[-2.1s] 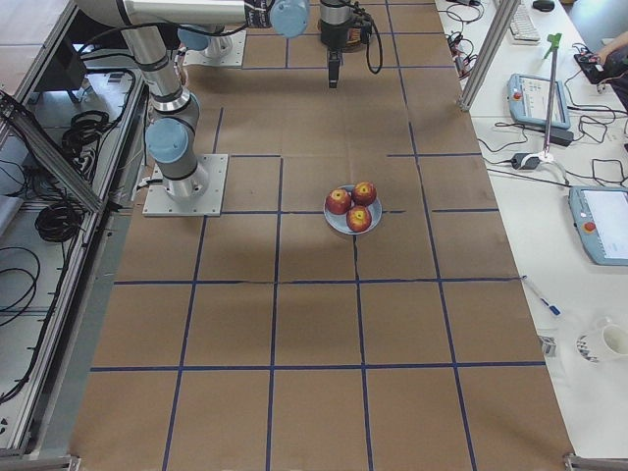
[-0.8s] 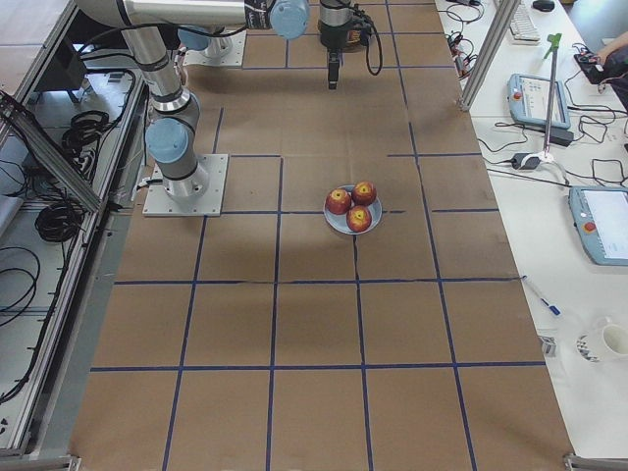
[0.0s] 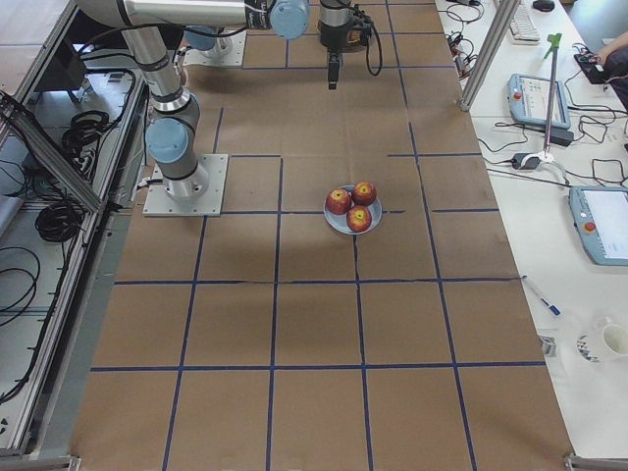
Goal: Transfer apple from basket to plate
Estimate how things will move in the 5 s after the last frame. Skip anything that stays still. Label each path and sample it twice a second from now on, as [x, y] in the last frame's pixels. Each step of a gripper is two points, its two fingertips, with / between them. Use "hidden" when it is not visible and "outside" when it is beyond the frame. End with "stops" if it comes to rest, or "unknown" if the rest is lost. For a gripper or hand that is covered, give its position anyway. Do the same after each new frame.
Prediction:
robot's left gripper: outside [355, 2]/[354, 15] [358, 15]/[355, 27] [353, 21]/[351, 33] [346, 28]/[343, 39] [345, 31]/[342, 39] [357, 21]/[357, 28] [356, 44]/[358, 52] [355, 83]/[357, 92] [355, 97]/[356, 106] [354, 100]/[356, 109]

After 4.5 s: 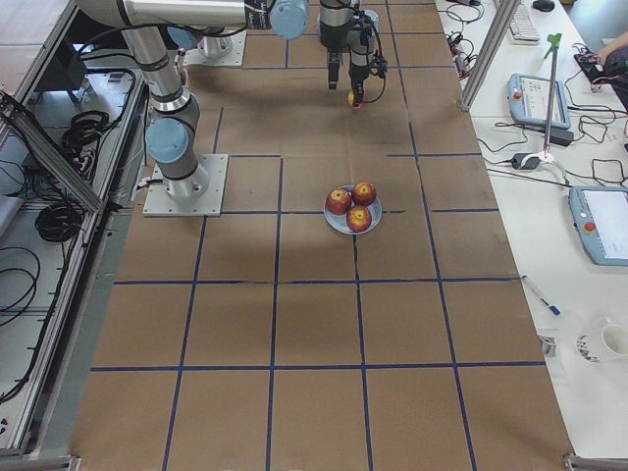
robot's left gripper: [355, 98]/[356, 106] [354, 100]/[356, 109] [352, 93]/[355, 108] [350, 60]/[351, 75] [333, 4]/[330, 17] outside outside outside stops
robot's right gripper: [333, 69]/[332, 89] [333, 69]/[332, 89] [333, 69]/[332, 89] [333, 69]/[333, 89] [334, 69]/[333, 88] [342, 68]/[341, 87] [349, 63]/[348, 82] [357, 63]/[355, 79] [363, 76]/[362, 91] [363, 89]/[363, 104] [359, 96]/[359, 109]

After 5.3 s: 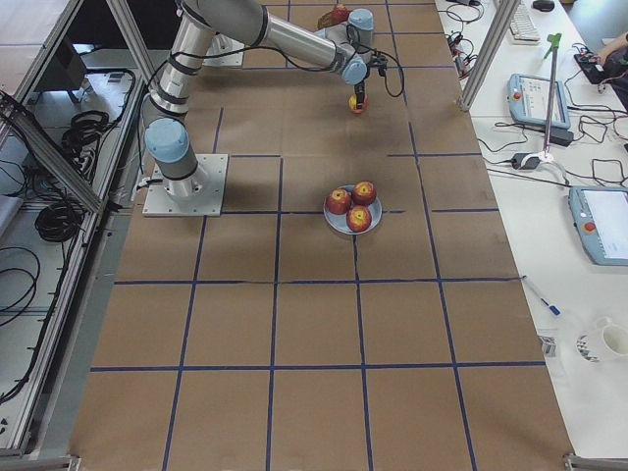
red-yellow apple: [358, 102] [365, 106] [372, 111] [376, 123] [368, 158] [361, 191] [359, 193] stops
robot's right gripper: [358, 98]/[359, 110] [367, 89]/[368, 97] [375, 87]/[377, 96] [376, 124]/[380, 136] [365, 170]/[368, 184] [359, 185]/[362, 199] [358, 189]/[360, 203] [359, 182]/[363, 205] [362, 162]/[367, 186] [353, 110]/[355, 132] [335, 76]/[337, 96]

